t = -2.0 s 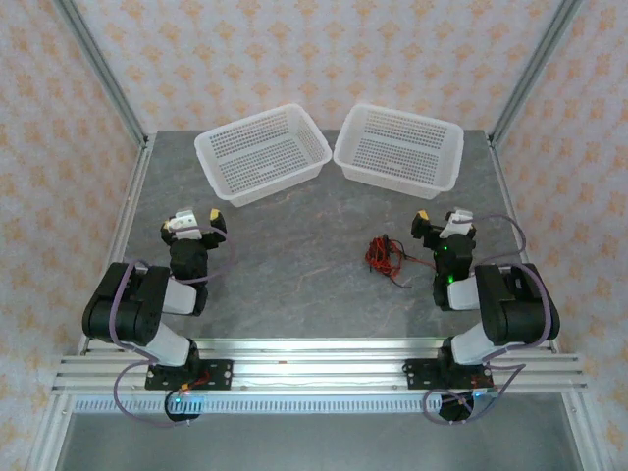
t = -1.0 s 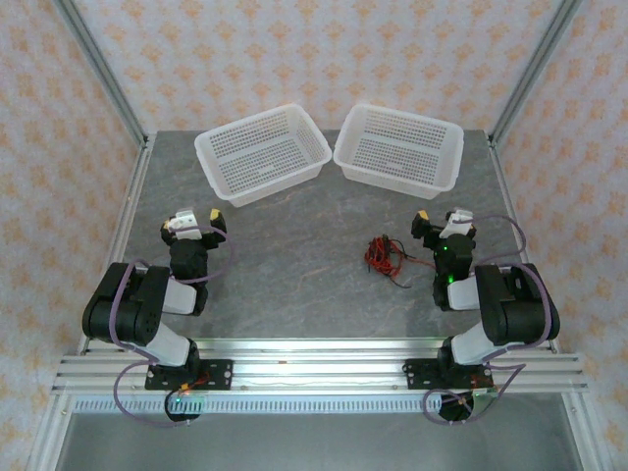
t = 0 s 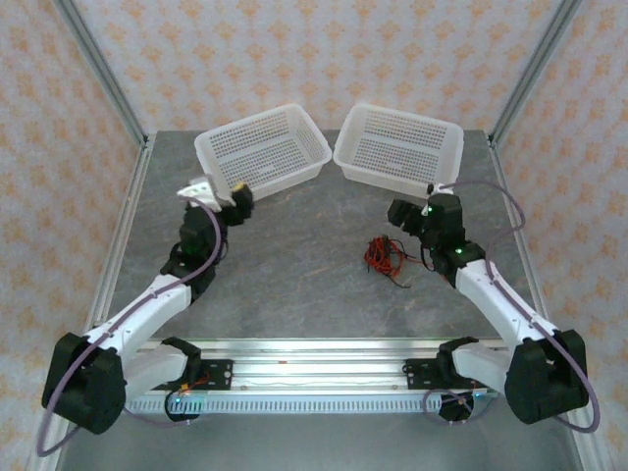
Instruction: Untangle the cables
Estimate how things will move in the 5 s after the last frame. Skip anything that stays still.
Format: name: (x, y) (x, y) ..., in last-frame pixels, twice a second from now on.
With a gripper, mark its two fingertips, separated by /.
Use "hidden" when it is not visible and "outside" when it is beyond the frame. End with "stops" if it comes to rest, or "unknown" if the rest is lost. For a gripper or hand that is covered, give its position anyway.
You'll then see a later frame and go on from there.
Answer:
red cable: (385, 257) (385, 257) (385, 257) (377, 258) (364, 258) (340, 253) (330, 250) (324, 250) (321, 247) (318, 238) (318, 249)
black cable: (387, 255) (387, 255) (387, 255) (378, 256) (364, 257) (340, 255) (330, 252) (325, 252) (323, 247) (320, 236) (319, 246)
robot's left gripper: (209, 191)/(239, 183) (343, 219)/(376, 234) (365, 231)/(394, 250) (373, 245)/(380, 250) (347, 242)/(348, 243) (326, 252)/(327, 252) (319, 255)/(320, 254) (314, 250)/(315, 250) (307, 248)/(307, 247) (284, 238)/(296, 237) (262, 242)/(283, 244)
robot's right gripper: (396, 205)/(421, 213) (420, 232)/(441, 249) (441, 232)/(461, 252) (436, 234)/(454, 251) (396, 244)/(414, 254) (345, 261)/(362, 267) (334, 263)/(350, 266) (328, 261)/(341, 262) (331, 256)/(333, 256) (338, 247)/(339, 245) (344, 263)/(345, 261)

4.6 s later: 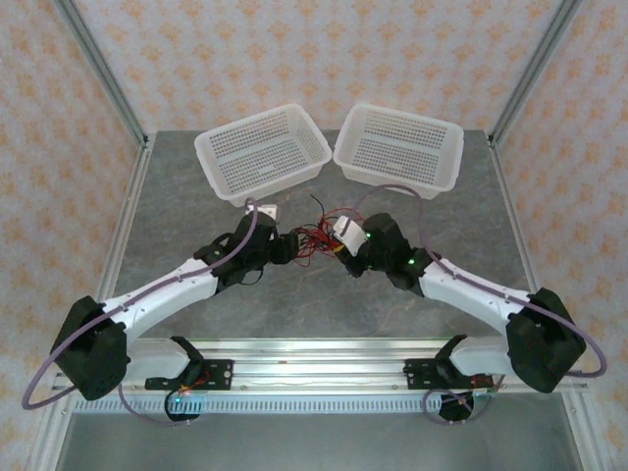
red cable: (318, 236) (319, 252) (320, 262) (322, 263) (324, 263) (322, 263) (321, 259) (319, 259) (316, 258) (309, 248) (313, 265)
black cable: (319, 234) (320, 249) (320, 259) (322, 260) (323, 261) (320, 259) (317, 255) (315, 254) (312, 253) (308, 244) (311, 263)
robot's left gripper: (276, 240)/(293, 240) (264, 246)/(285, 249) (280, 273)/(308, 281) (294, 275)/(307, 278) (306, 267)/(306, 267) (305, 271)/(305, 271) (306, 266)/(306, 266) (305, 266)/(305, 266) (302, 268)/(302, 268) (293, 254)/(294, 254) (267, 246)/(288, 244)
robot's right gripper: (338, 248)/(339, 247) (343, 264)/(344, 262) (332, 265)/(333, 264) (330, 270)/(331, 269) (334, 250)/(345, 247) (339, 251)/(352, 252) (337, 265)/(347, 267) (329, 266)/(341, 272) (326, 262)/(332, 265) (326, 252)/(326, 252) (332, 270)/(333, 270)

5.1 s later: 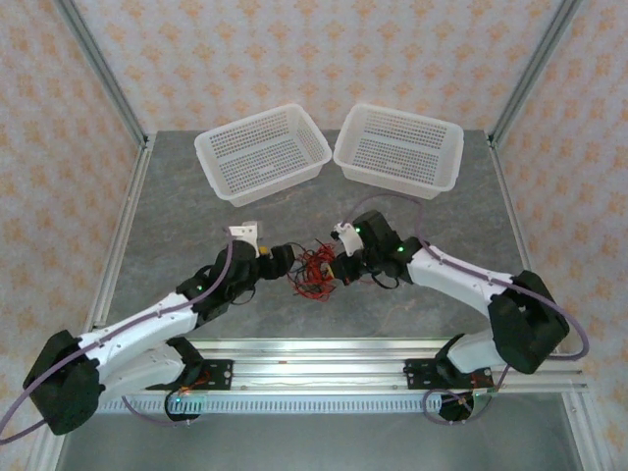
red cable: (314, 270) (315, 261) (317, 252) (316, 255) (315, 262) (316, 261) (316, 261) (316, 261) (315, 259) (312, 258) (310, 262)
black cable: (312, 268) (314, 259) (316, 250) (317, 255) (318, 264) stops
robot's left gripper: (266, 249)/(290, 247) (279, 276)/(304, 278) (299, 276)/(322, 274) (300, 255)/(300, 255) (294, 276)/(294, 276) (297, 279)/(297, 279) (300, 275)/(300, 275) (300, 274)/(300, 274) (300, 274)/(300, 273) (292, 255)/(293, 255) (268, 274)/(268, 274)
robot's right gripper: (332, 269)/(332, 268) (333, 253)/(334, 253) (334, 253)/(334, 253) (335, 259)/(335, 259) (340, 256)/(346, 255) (343, 259)/(356, 258) (332, 273)/(346, 270) (330, 266)/(343, 267) (327, 270)/(327, 270) (332, 260)/(332, 260) (336, 281)/(336, 281)

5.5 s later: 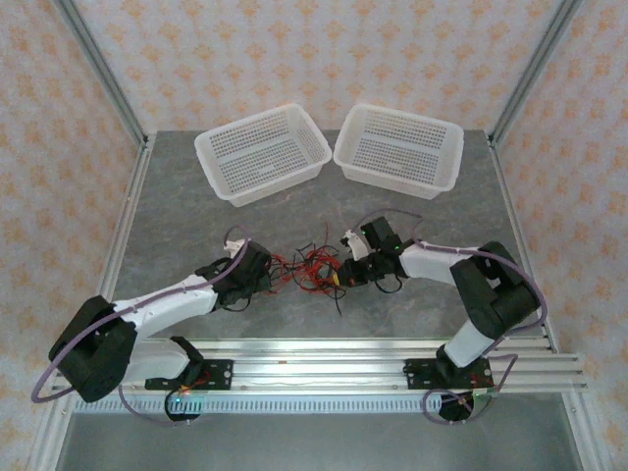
red cable: (311, 269) (309, 267) (311, 267) (312, 265) (311, 263) (313, 260) (321, 263) (328, 268) (336, 266) (341, 264) (343, 264)
black cable: (313, 269) (314, 266) (316, 267) (316, 265) (315, 263) (317, 257) (322, 259) (327, 264) (337, 266) (343, 266) (346, 266)
robot's left gripper: (254, 275)/(262, 273) (237, 245)/(267, 239) (265, 244)/(285, 243) (295, 270)/(296, 270) (286, 280)/(286, 280) (285, 280)/(285, 280) (269, 269)/(269, 269) (262, 268)/(262, 268) (256, 248)/(270, 246) (314, 234)/(331, 241) (342, 235)/(353, 250)
robot's right gripper: (337, 280)/(337, 280) (338, 277)/(341, 277) (339, 265)/(349, 265) (343, 272)/(355, 275) (331, 275)/(341, 277) (337, 261)/(337, 261) (365, 247)/(366, 247) (379, 248)/(379, 247) (365, 239)/(382, 234) (388, 238)/(412, 249) (386, 245)/(407, 260)

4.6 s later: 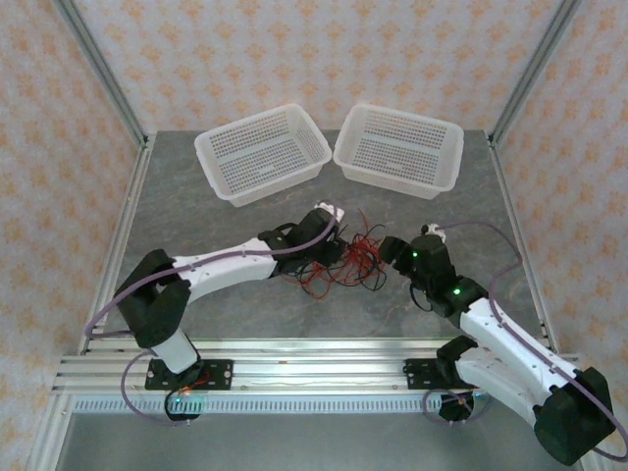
red cable: (342, 264) (344, 264) (344, 264) (341, 265) (334, 272) (327, 275) (323, 273) (342, 250) (354, 245) (359, 245) (363, 242)
black cable: (344, 266) (346, 266) (346, 266) (336, 267) (325, 274) (317, 278) (315, 276) (339, 253) (351, 246) (356, 246) (360, 245)
robot's left gripper: (321, 235)/(338, 243) (345, 235)/(354, 251) (356, 247)/(360, 261) (358, 249)/(358, 250) (345, 255)/(345, 255) (340, 262)/(340, 262) (334, 258)/(334, 258) (319, 240)/(329, 245) (323, 258)/(337, 267) (343, 260)/(360, 270) (351, 253)/(352, 253)
robot's right gripper: (387, 243)/(410, 255) (386, 245)/(407, 260) (386, 251)/(407, 266) (385, 260)/(404, 274) (366, 262)/(383, 264) (351, 263)/(365, 262) (335, 254)/(339, 253) (355, 226)/(357, 226) (369, 226)/(371, 226) (374, 228)/(375, 229) (378, 229)/(379, 230)

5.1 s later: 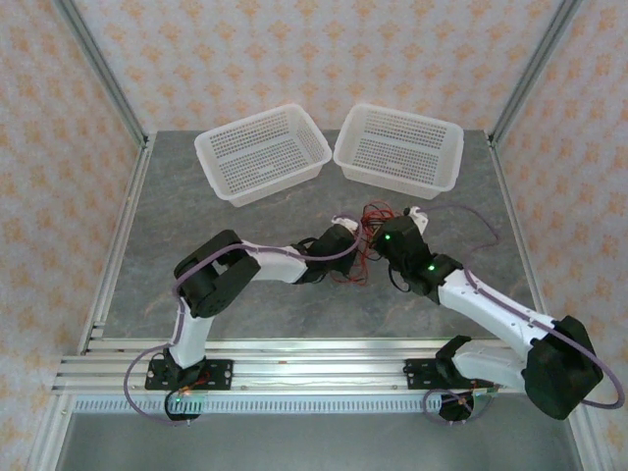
red cable: (364, 241) (344, 251) (335, 252) (329, 255) (327, 256) (325, 256) (327, 255) (325, 251) (317, 251) stops
black cable: (361, 244) (343, 248) (336, 249) (332, 251) (329, 253) (327, 253) (326, 254) (321, 254) (318, 253) stops
robot's left gripper: (346, 249)/(346, 249) (298, 250)/(298, 250) (283, 246)/(283, 246) (268, 245)/(282, 248) (266, 234)/(287, 239) (281, 248)/(295, 250) (283, 264)/(292, 265) (260, 255)/(270, 255) (253, 247)/(270, 248) (255, 217)/(275, 218) (244, 210)/(268, 210)
robot's right gripper: (382, 232)/(383, 233) (391, 251)/(393, 251) (390, 253)/(393, 253) (377, 254)/(394, 256) (365, 230)/(388, 232) (333, 257)/(352, 256) (360, 257)/(360, 257) (383, 243)/(384, 243) (389, 248)/(400, 250) (380, 235)/(399, 239) (342, 245)/(357, 242)

